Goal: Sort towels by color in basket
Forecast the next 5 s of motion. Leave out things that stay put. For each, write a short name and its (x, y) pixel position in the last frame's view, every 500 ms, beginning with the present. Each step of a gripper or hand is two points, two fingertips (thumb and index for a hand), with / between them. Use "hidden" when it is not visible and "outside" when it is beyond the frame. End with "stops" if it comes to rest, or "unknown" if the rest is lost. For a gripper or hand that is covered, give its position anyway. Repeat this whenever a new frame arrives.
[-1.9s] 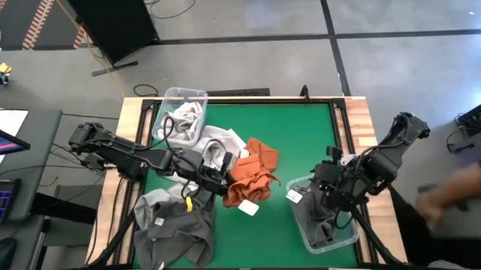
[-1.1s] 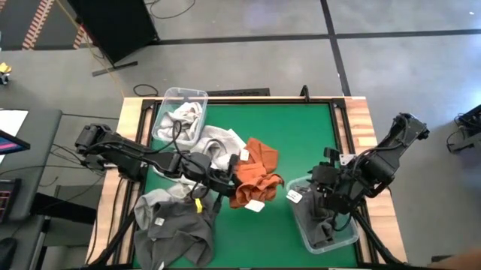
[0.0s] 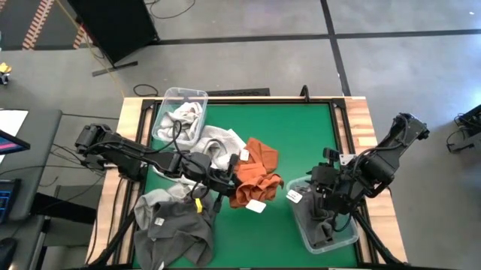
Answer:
orange towel: (256, 187) (256, 187) (255, 188) (252, 192) (254, 192) (263, 192) (274, 192) (291, 196) (299, 191) (305, 197) (306, 199)
robot's left gripper: (253, 191)/(253, 191) (253, 191)/(253, 191) (253, 191)/(253, 191) (253, 191)/(253, 191) (254, 190)/(253, 191) (266, 189)/(266, 190) (274, 189)/(274, 189) (292, 190)/(291, 191) (296, 182)/(296, 183) (305, 192)/(305, 192) (308, 197)/(308, 198)
robot's right gripper: (305, 180)/(306, 173) (305, 180)/(306, 173) (305, 181)/(306, 173) (304, 181)/(305, 173) (302, 180)/(303, 173) (305, 178)/(306, 171) (308, 165)/(309, 157) (310, 157)/(312, 150) (315, 146)/(318, 140) (315, 143)/(319, 138) (315, 147)/(319, 142)

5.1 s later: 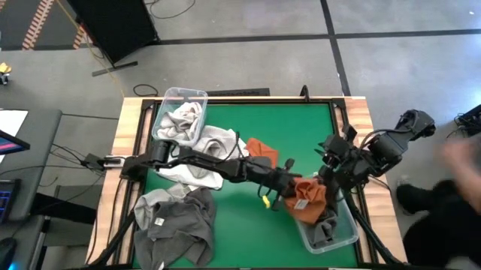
orange towel: (306, 200) (304, 200) (301, 200) (304, 197) (306, 200) (308, 205) (309, 206) (309, 207) (311, 208) stops
clear plastic bin: (322, 214) (322, 214) (322, 214) (322, 214) (324, 217) (325, 220) (325, 221) (325, 221) (326, 222) (328, 223) (332, 226)
dark gray towel: (317, 212) (317, 212) (317, 212) (318, 214) (320, 217) (321, 220) (322, 221) (322, 221) (323, 222) (324, 223) (329, 227)
human hand: (445, 156)/(446, 144) (398, 160)/(392, 156) (349, 85)/(343, 84) (354, 34)/(346, 42) outside outside outside outside outside outside outside
robot's left gripper: (308, 193)/(308, 194) (308, 193)/(305, 201) (307, 191)/(302, 204) (279, 178)/(273, 190) (242, 171)/(238, 182) (244, 169)/(240, 180) (248, 168)/(244, 179) (249, 167)/(245, 179) (248, 168)/(244, 179) (248, 165)/(244, 176) (250, 161)/(246, 172)
robot's right gripper: (315, 150)/(318, 144) (310, 179)/(312, 167) (304, 190)/(308, 178) (318, 200)/(321, 191) (318, 206)/(321, 198) (320, 216)/(322, 207) (320, 208)/(322, 198) (303, 209)/(305, 200) (313, 218)/(316, 210) (315, 221)/(317, 212) (317, 221)/(319, 212)

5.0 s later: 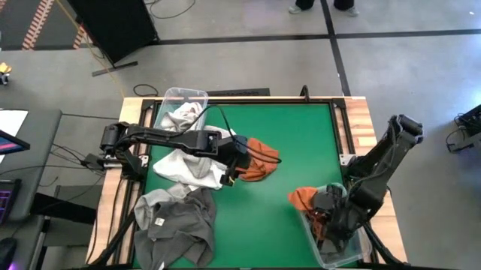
orange towel: (258, 159) (258, 159) (258, 159) (258, 162) (263, 165) (266, 168) (284, 175) (299, 183) (306, 189) (311, 195) (314, 199)
robot's left gripper: (250, 161)/(246, 172) (257, 153)/(254, 164) (261, 161)/(258, 171) (264, 163)/(259, 176) (267, 174)/(266, 177) (272, 174)/(271, 175) (287, 178)/(287, 179) (299, 188)/(299, 189) (301, 196)/(301, 197) (308, 202)/(308, 203) (312, 208)/(312, 209)
robot's right gripper: (317, 221)/(319, 212) (318, 216)/(318, 207) (316, 214)/(315, 204) (316, 214)/(315, 204) (316, 213)/(315, 203) (325, 214)/(325, 205) (337, 219)/(336, 210) stops

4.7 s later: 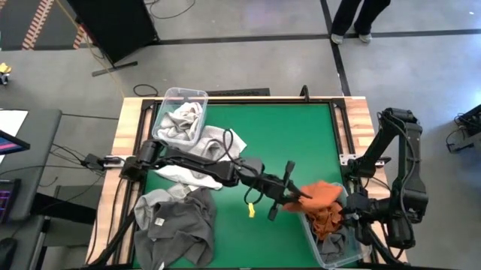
orange towel: (313, 197) (314, 201) (314, 204) (314, 206) (315, 207) (318, 208) stops
human hand: outside outside outside outside outside outside (343, 32)/(349, 37) (339, 46)/(346, 52) (344, 44)/(350, 50) (349, 42)/(355, 47) (351, 41)/(357, 46)
robot's left gripper: (310, 204)/(310, 205) (312, 209)/(312, 211) (312, 208)/(309, 216) (312, 210)/(306, 221) (314, 209)/(308, 219) (314, 199)/(308, 210) (274, 158)/(269, 170) (230, 149)/(227, 160) (248, 184)/(239, 193) (232, 177)/(227, 186) (228, 177)/(223, 184)
robot's right gripper: (338, 222)/(339, 213) (337, 220)/(337, 211) (338, 219)/(336, 208) (319, 206)/(320, 194) (319, 219)/(321, 210) (326, 220)/(329, 212) (330, 223)/(332, 217) (335, 232)/(337, 225) (339, 230)/(340, 224) (321, 219)/(322, 212) (327, 225)/(328, 219)

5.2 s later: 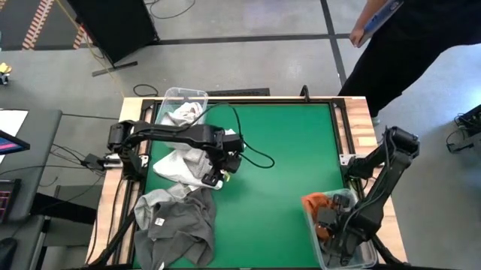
robot's left gripper: (228, 173)/(224, 181) (231, 156)/(227, 165) (217, 133)/(216, 144) (212, 103)/(217, 113) (204, 89)/(211, 99) (202, 114)/(203, 128) (200, 117)/(202, 130) (190, 74)/(199, 84) (202, 97)/(206, 108) (219, 135)/(218, 146) (223, 142)/(221, 151)
robot's right gripper: (329, 227)/(330, 221) (331, 228)/(332, 221) (321, 220)/(321, 213) (317, 216)/(318, 209) (316, 215)/(317, 208) (316, 213)/(317, 207) (316, 214)/(316, 208) (313, 211)/(314, 205) (313, 212)/(314, 205) (313, 212)/(313, 205) (319, 219)/(319, 212)

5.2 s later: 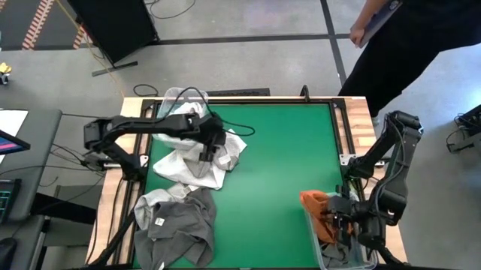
light gray towel: (211, 151) (212, 151) (214, 150) (223, 144) (228, 124) (197, 104) (181, 109) (186, 109) (189, 110) (185, 113) (185, 114)
human hand: (351, 42)/(357, 48) (351, 43)/(357, 48) (349, 43)/(355, 48) (344, 48)/(351, 54) (340, 54)/(348, 59) (342, 55)/(352, 61) (353, 56)/(366, 63) (362, 55)/(375, 61) (368, 53)/(382, 59) (362, 49)/(375, 55) (357, 46)/(370, 52)
robot's left gripper: (222, 138)/(220, 147) (218, 134)/(216, 143) (217, 140)/(217, 140) (231, 133)/(231, 133) (227, 105)/(227, 106) (180, 68)/(180, 68) (185, 82)/(185, 82) (180, 87)/(180, 88) (181, 110)/(181, 110) (186, 120)/(186, 120) (186, 118)/(187, 123)

